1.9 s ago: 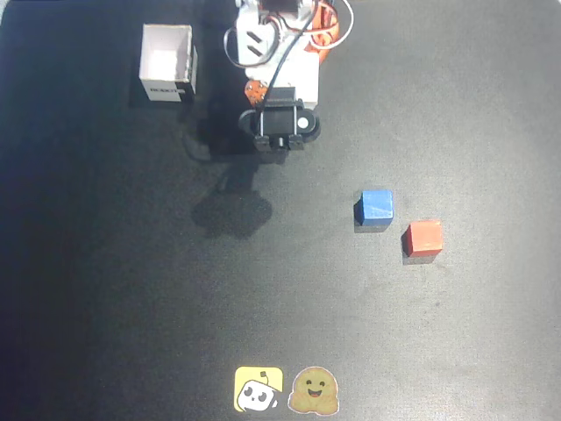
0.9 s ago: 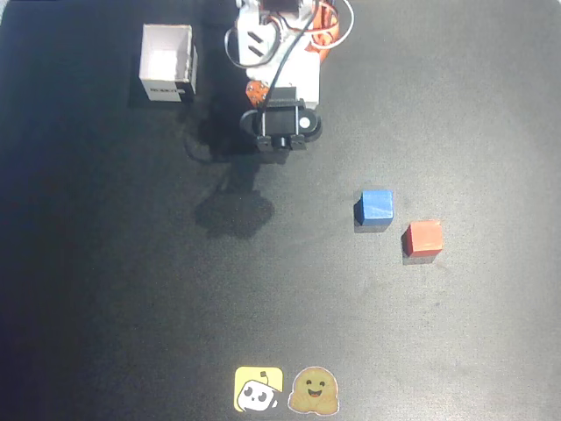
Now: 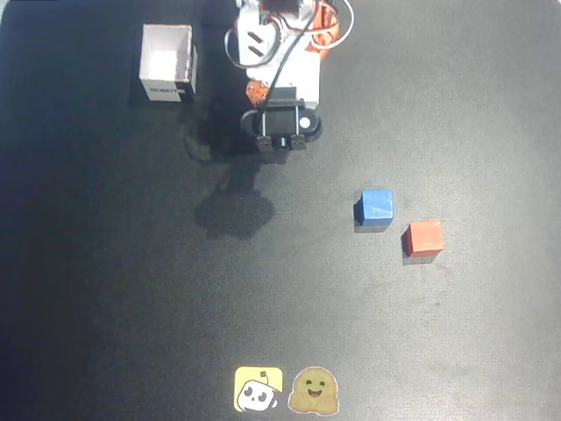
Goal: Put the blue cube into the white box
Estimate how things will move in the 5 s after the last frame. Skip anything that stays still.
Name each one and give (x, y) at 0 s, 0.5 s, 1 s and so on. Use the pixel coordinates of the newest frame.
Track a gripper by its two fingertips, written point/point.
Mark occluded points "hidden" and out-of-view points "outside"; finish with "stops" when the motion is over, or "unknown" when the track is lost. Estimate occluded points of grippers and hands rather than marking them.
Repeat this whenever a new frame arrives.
gripper: (282, 152)/(282, 152) (282, 161)/(282, 161) (296, 176)/(296, 176) (345, 222)/(345, 220) (356, 228)/(357, 222) (371, 222)/(371, 210) (396, 223)/(397, 203) (398, 226)/(399, 196) (399, 235)/(400, 202) (392, 225)/(393, 192) (387, 219)/(389, 190)

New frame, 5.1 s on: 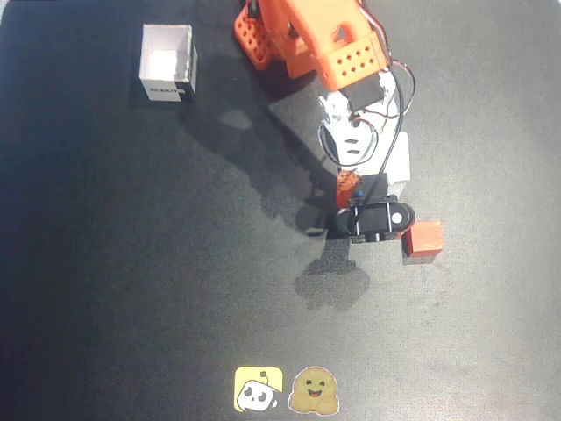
blue cube: (371, 206) hidden hidden hidden hidden (172, 47) (163, 33) (173, 67) (174, 71) stops
gripper: (387, 219)/(389, 192) (388, 221)/(389, 203) (323, 206)/(325, 188) (234, 157)/(240, 141) (182, 91)/(194, 78) (161, 68)/(177, 57) (153, 52)/(171, 42) (155, 60)/(184, 44) (147, 67)/(147, 67) (214, 143)/(214, 143) (272, 168)/(272, 168)

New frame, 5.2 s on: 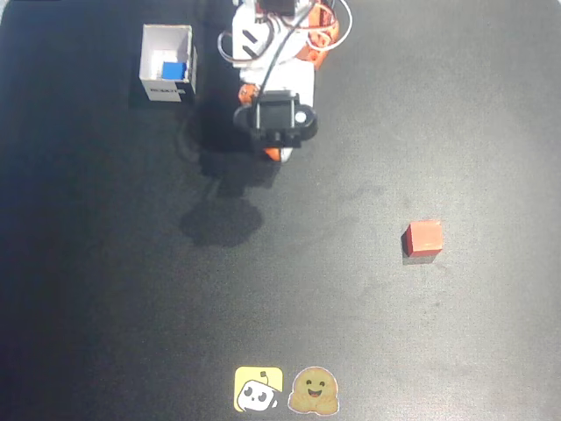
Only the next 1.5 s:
gripper: (273, 167)/(273, 167) (268, 151)/(268, 151) stops

